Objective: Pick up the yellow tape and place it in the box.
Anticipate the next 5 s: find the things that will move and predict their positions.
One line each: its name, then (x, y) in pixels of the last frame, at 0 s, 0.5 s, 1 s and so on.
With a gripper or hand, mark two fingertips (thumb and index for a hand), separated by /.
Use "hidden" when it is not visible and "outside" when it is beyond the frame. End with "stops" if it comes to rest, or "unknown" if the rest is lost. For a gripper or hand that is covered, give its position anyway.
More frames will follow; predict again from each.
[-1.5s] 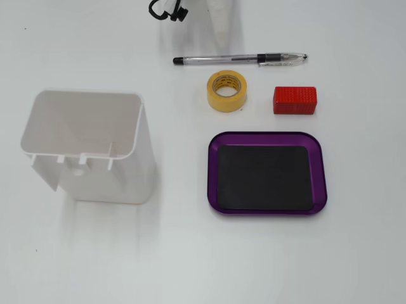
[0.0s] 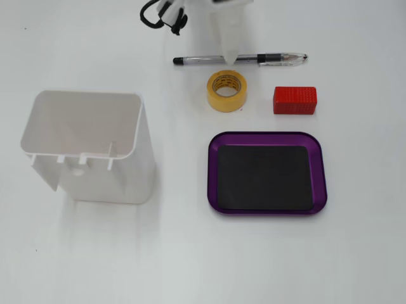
yellow tape roll: (226, 91) (227, 91) (230, 87) (241, 83) (292, 101) (285, 142) (289, 157) (291, 163) stops
white robot gripper: (230, 65)/(225, 54) (239, 83)/(225, 69) (229, 88)/(222, 77) (239, 83)/(234, 74) (287, 100)/(281, 92) (280, 124)/(274, 114) (286, 46)/(272, 41) (255, 30)/(244, 27) (209, 52)/(207, 48) (206, 56)/(205, 50) (207, 52)/(206, 49)

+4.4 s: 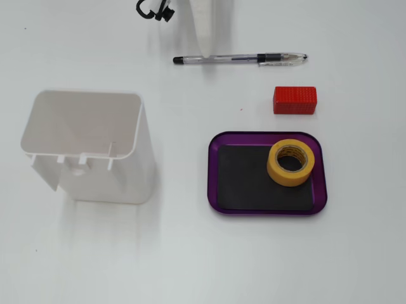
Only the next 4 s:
clear ballpoint pen: (241, 60) (241, 60) (241, 60) (218, 65) (208, 67) stops
red block: (295, 100) (295, 100) (295, 100) (295, 100) (295, 100) (295, 100) (295, 100) (297, 100) (304, 99)
human hand: outside outside (315, 52)/(266, 50) (314, 53)/(264, 55) outside outside outside outside (328, 94)/(297, 103)

